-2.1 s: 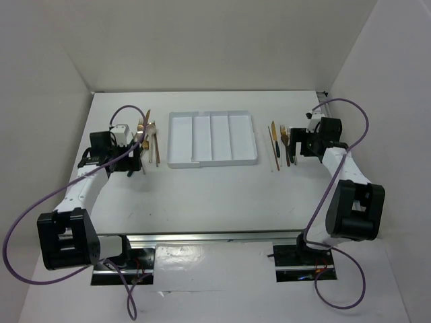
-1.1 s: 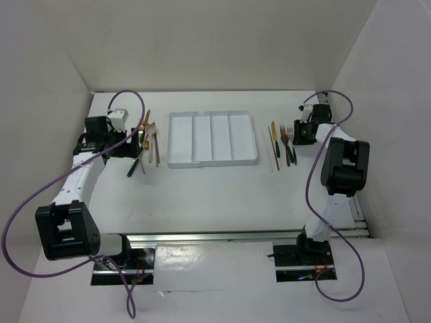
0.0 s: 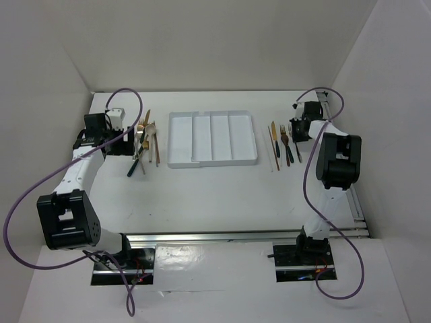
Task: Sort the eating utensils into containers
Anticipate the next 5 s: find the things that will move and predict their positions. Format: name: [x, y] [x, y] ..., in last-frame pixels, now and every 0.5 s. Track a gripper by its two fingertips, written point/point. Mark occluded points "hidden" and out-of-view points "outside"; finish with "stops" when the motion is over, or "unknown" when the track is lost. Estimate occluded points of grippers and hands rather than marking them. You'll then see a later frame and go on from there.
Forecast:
silver fork: [296, 143] [268, 121] [244, 127] [240, 137] stops
robot's left gripper: [114, 148]/[134, 149] [107, 146]/[130, 144] [106, 146]/[128, 144] [106, 149]/[129, 148] [109, 148]/[131, 147] [113, 151]/[134, 150] [118, 156]/[131, 156] [128, 149]/[138, 150] [145, 140]/[153, 140] [147, 141]/[155, 141] [149, 140]/[149, 140]
robot's right gripper: [295, 140]/[295, 140] [273, 103]/[273, 103] [237, 131]/[237, 131] [239, 131]/[241, 131] [245, 125]/[255, 124] [282, 140]/[290, 139] stops

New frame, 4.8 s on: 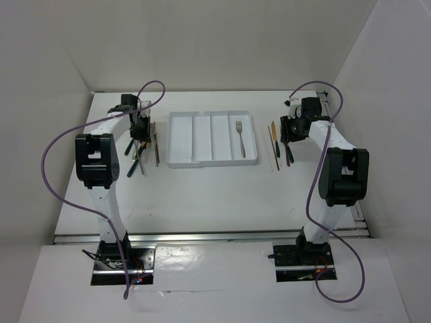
beige spoon: [150, 142] [151, 136] [168, 122] [175, 134] [176, 143] stops
silver chopstick: [138, 153] [137, 153] [137, 153] [137, 153] [137, 153] [137, 153] [137, 153] [137, 153] [137, 153] [137, 153] [133, 126]
robot's left gripper: [148, 141]/[150, 141] [150, 139]/[150, 139] [173, 123]/[173, 123] [182, 139]/[182, 139] [167, 137]/[183, 135] [135, 139]/[142, 139] [128, 158]/[134, 157] [134, 148]/[139, 147] [136, 149]/[139, 149] [138, 149]/[138, 149] [132, 127]/[132, 127]

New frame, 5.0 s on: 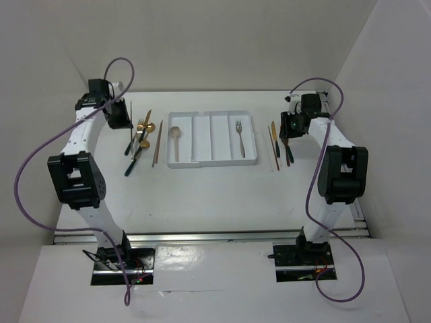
silver chopstick: [131, 127] [166, 118] [203, 118] [215, 127] [222, 135] [223, 138] stops
dark wooden spoon: [286, 149] [286, 149] [286, 149] [286, 149] [286, 149] [286, 149] [286, 149] [286, 149] [286, 149] [290, 127] [215, 107]
robot's left gripper: [132, 127]/[132, 127] [168, 114]/[168, 114] [210, 113]/[210, 113] [217, 125]/[217, 125] [221, 133]/[223, 133] [209, 116]/[220, 115] [158, 79]/[172, 78] [151, 89]/[164, 87] [148, 87]/[163, 84] [138, 111]/[152, 108] [86, 124]/[107, 114]
robot's right gripper: [280, 136]/[285, 136] [279, 132]/[285, 131] [279, 130]/[285, 130] [279, 130]/[286, 130] [281, 130]/[289, 130] [283, 145]/[290, 144] [286, 154]/[290, 154] [285, 152]/[288, 151] [287, 151]/[287, 151] [290, 128]/[290, 128] [214, 106]/[214, 106]

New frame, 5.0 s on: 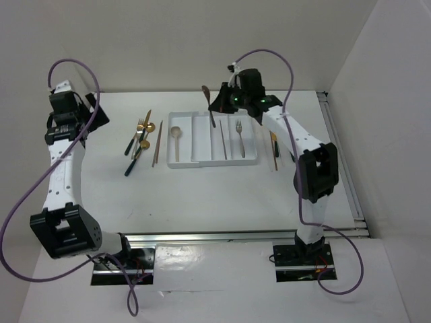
dark wooden spoon: [209, 106] [185, 135] [179, 141] [180, 145] [181, 145] [181, 145] [181, 145] [181, 145] [181, 145] [179, 146] [174, 146]
gold spoon with green handle: [137, 158] [137, 158] [137, 158] [137, 158] [137, 158] [137, 158] [138, 156] [148, 123] [178, 120] [186, 131] [187, 142]
robot's left gripper: [83, 127]/[105, 116] [92, 151]/[114, 141] [96, 154]/[118, 148] [118, 161]/[134, 161] [125, 165]/[134, 166] [133, 161]/[141, 162] [137, 160]/[137, 160] [144, 118]/[144, 118] [186, 126]/[186, 126] [184, 132]/[184, 132] [179, 136]/[187, 134]
robot's right gripper: [210, 108]/[210, 108] [185, 138]/[185, 138] [178, 142]/[179, 143] [178, 141]/[184, 142] [197, 104]/[207, 104] [228, 108]/[239, 108] [257, 110]/[268, 111] [272, 125]/[283, 127] [287, 133]/[298, 134] [292, 137]/[303, 137] [291, 149]/[299, 148]

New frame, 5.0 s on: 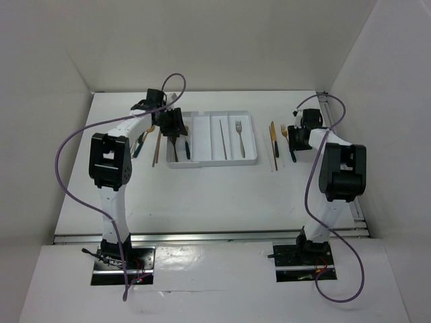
gold fork with green handle: [288, 143] [292, 138] [284, 117] [264, 119] [241, 130] [242, 132] stops
gold spoon with green handle: [143, 140] [143, 140] [143, 140] [143, 140] [143, 140] [143, 140] [143, 140] [147, 139] [155, 131] [172, 110] [181, 127]
robot's left gripper: [179, 136]/[187, 134] [176, 132]/[184, 130] [147, 114]/[166, 112] [130, 122]/[151, 118] [118, 124]/[141, 121] [126, 140]/[136, 141] [137, 145]/[143, 146] [140, 148]/[144, 149] [151, 140]/[151, 140] [175, 123]/[175, 123] [182, 133]/[184, 132]
robot's right gripper: [291, 149]/[299, 148] [295, 142]/[295, 142] [289, 131]/[289, 131] [247, 121]/[247, 121] [239, 130]/[245, 131] [236, 125]/[247, 126] [248, 115]/[259, 116] [254, 116]/[266, 116] [266, 127]/[277, 128] [275, 137]/[287, 136] [279, 139]/[289, 138]

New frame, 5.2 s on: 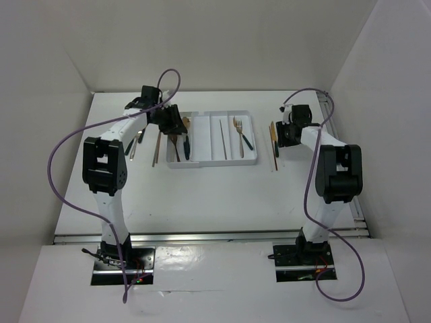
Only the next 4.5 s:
gold knife with green handle: [275, 139] [275, 139] [275, 139] [275, 139] [274, 139] [273, 135] [266, 117] [247, 107] [223, 121] [207, 132]
robot's left gripper: [181, 133]/[187, 131] [176, 132]/[183, 130] [173, 130]/[180, 128] [173, 130]/[180, 128] [172, 130]/[181, 128] [170, 130]/[180, 128] [134, 118]/[154, 114] [117, 132]/[138, 125] [112, 133]/[133, 126] [104, 134]/[126, 126]
robot's right gripper: [278, 144]/[285, 143] [270, 147]/[275, 146] [270, 149]/[273, 148] [271, 143]/[274, 143] [275, 145]/[278, 145] [276, 145]/[277, 145] [270, 112]/[271, 112] [255, 114]/[256, 114] [217, 132]/[218, 132] [208, 140]/[209, 141]

